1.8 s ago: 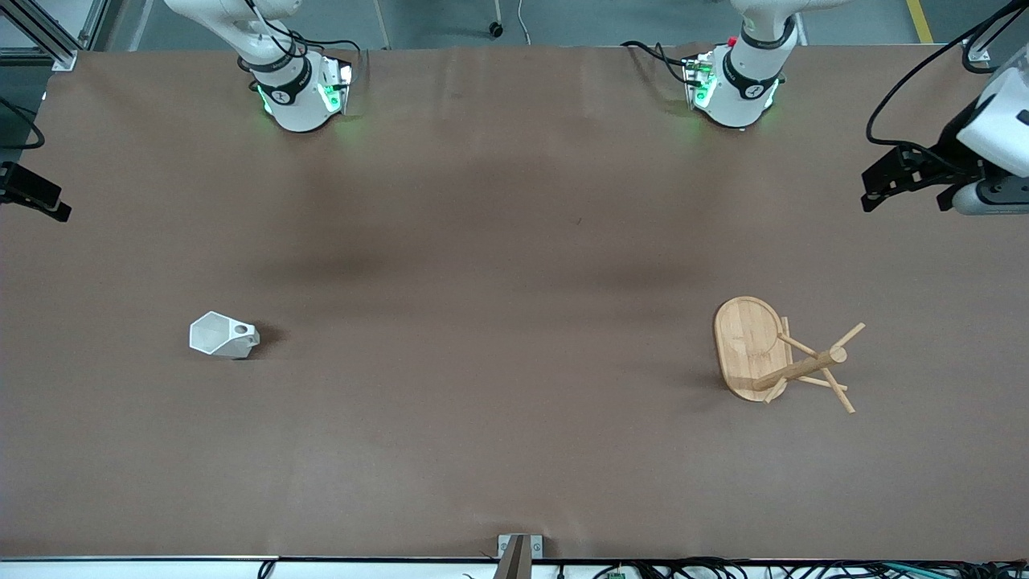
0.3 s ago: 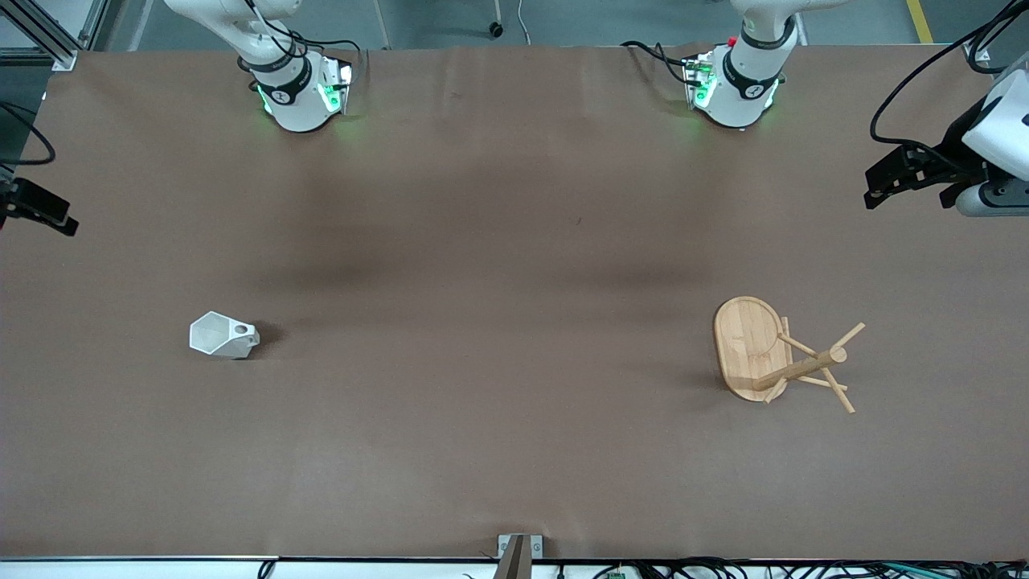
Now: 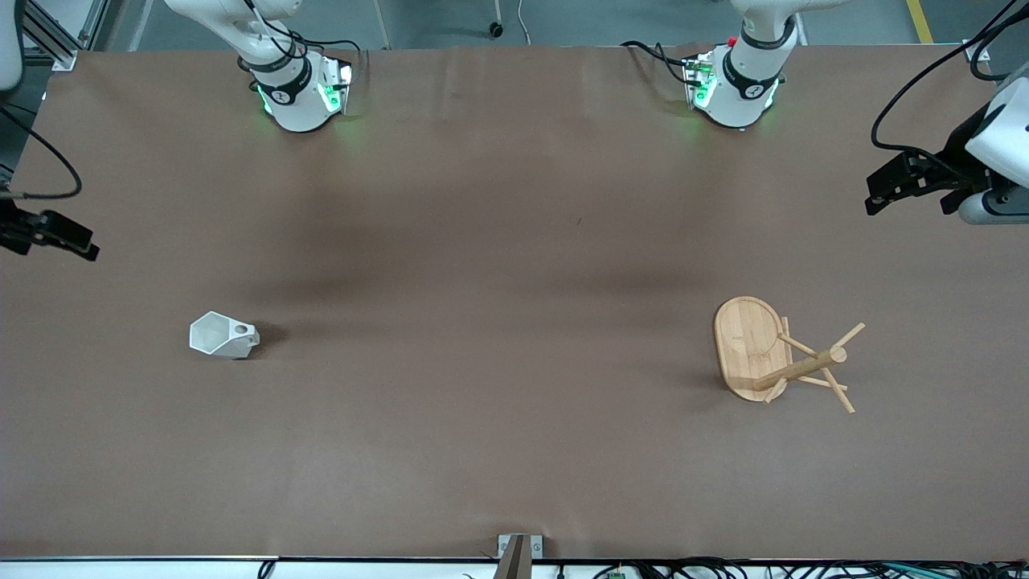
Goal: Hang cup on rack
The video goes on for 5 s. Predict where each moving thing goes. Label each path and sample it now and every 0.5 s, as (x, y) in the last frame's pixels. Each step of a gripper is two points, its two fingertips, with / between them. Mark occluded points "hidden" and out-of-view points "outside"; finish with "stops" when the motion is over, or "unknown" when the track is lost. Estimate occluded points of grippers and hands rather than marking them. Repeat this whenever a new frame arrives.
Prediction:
white faceted cup: (222, 336) (222, 336) (222, 336) (222, 336) (222, 336) (226, 338) (230, 339) (231, 338) (249, 333) (345, 327) (425, 300)
robot's right gripper: (29, 248)/(92, 254) (80, 293)/(133, 299) (127, 317)/(175, 322) (167, 332)/(207, 334) (177, 336)/(202, 335) (199, 338)/(201, 338) (204, 339)/(206, 339) (206, 338)/(208, 338) (223, 333)/(225, 333) (325, 325)/(326, 325) (452, 297)/(453, 297)

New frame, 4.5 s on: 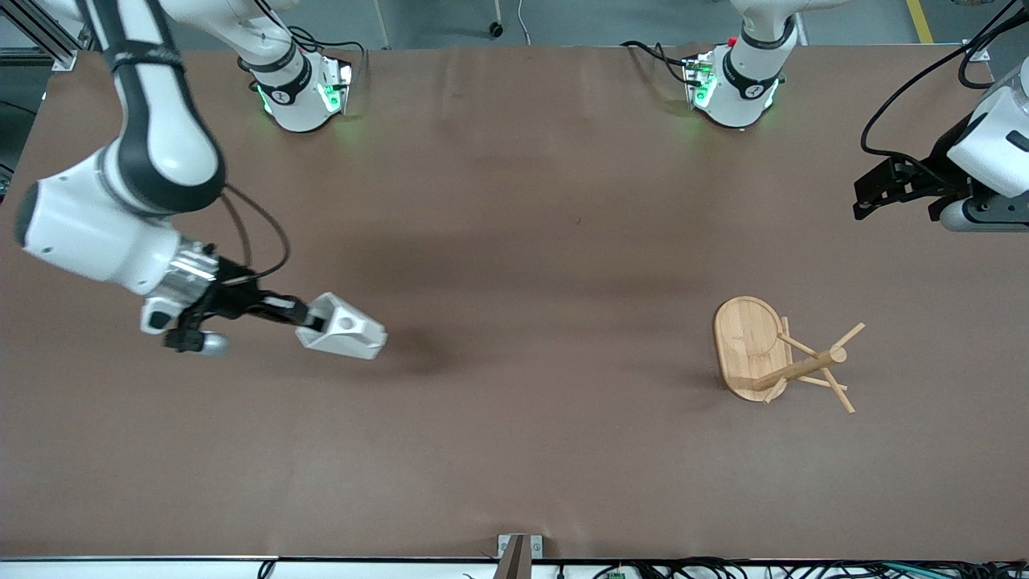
white faceted cup: (341, 328) (420, 301) (500, 274) (569, 252) (577, 242) (580, 230) stops
robot's left gripper: (859, 214)/(928, 215) (859, 214)/(928, 215) (863, 215)/(932, 215) (811, 195)/(881, 215) (704, 166)/(756, 210) (647, 165)/(680, 220) (627, 164)/(652, 222) (609, 175)/(628, 234) (600, 188)/(614, 245) (600, 200)/(613, 255) (597, 208)/(606, 251)
robot's right gripper: (318, 326)/(319, 326) (447, 300)/(448, 300) (521, 256)/(522, 256) (550, 252)/(551, 252) (559, 249)/(560, 248) (562, 235)/(563, 234) stops

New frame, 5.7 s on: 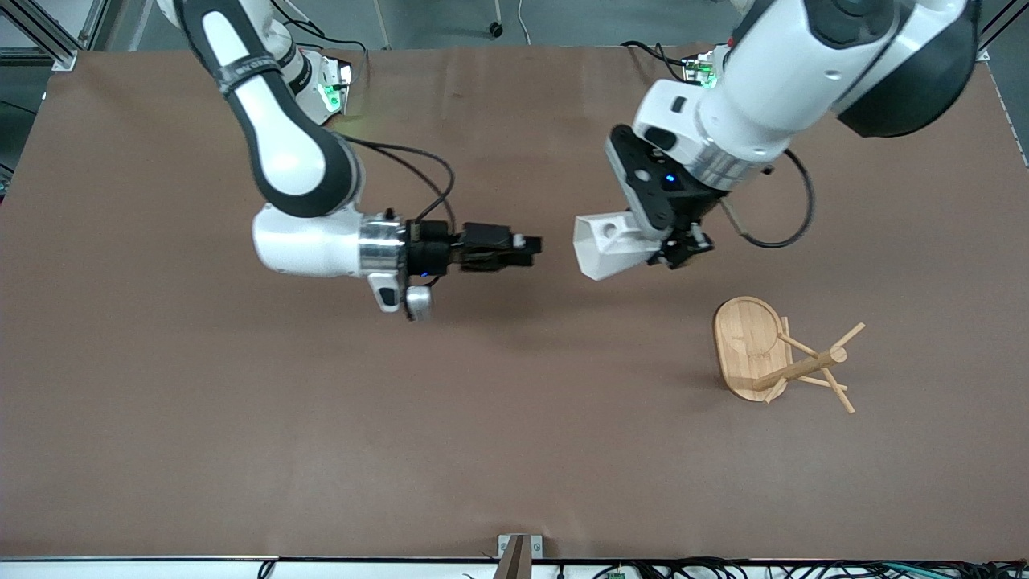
white faceted cup: (617, 244) (688, 278) (741, 299) (756, 305) (741, 312) (737, 328) (736, 340) (742, 340) (759, 343) (764, 343) (775, 346)
robot's left gripper: (634, 217)/(654, 260) (683, 240)/(725, 269) (731, 265)/(777, 280) (732, 272)/(776, 278) (719, 283)/(761, 288) (722, 298)/(762, 309) (725, 310)/(763, 322) (731, 308)/(769, 320) (749, 310)/(787, 322) (753, 311)/(791, 323) (763, 312)/(800, 325)
robot's right gripper: (532, 259)/(540, 246) (412, 302)/(426, 287) (238, 311)/(269, 295) (45, 287)/(104, 271) outside/(38, 247) outside outside/(14, 190) stops

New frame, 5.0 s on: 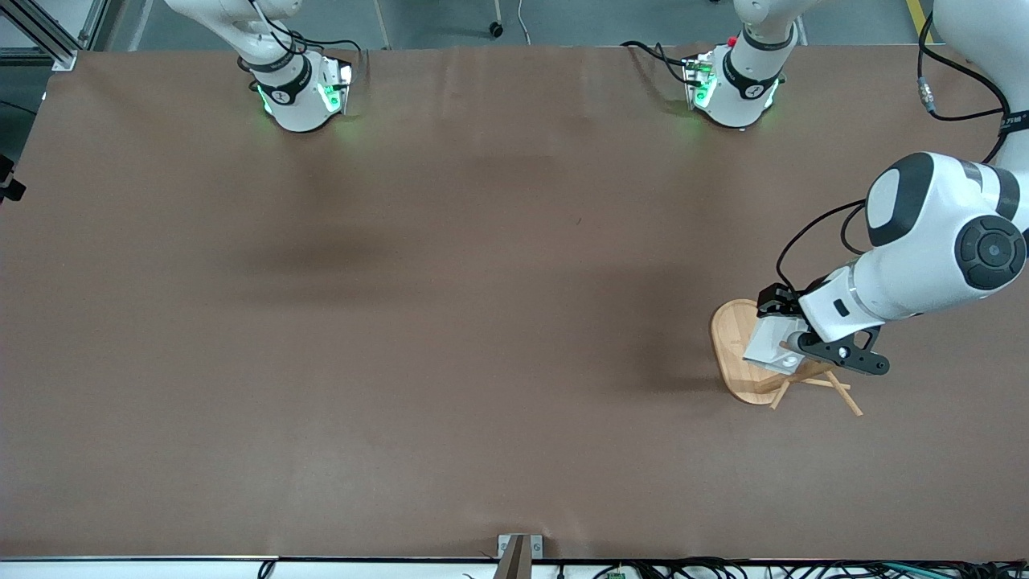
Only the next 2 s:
white faceted cup: (775, 344) (789, 385) (788, 367) stops
robot's left gripper: (763, 312)/(800, 325) (761, 316)/(811, 332) (803, 315)/(862, 328) (836, 285)/(905, 292) (879, 249)/(954, 250)

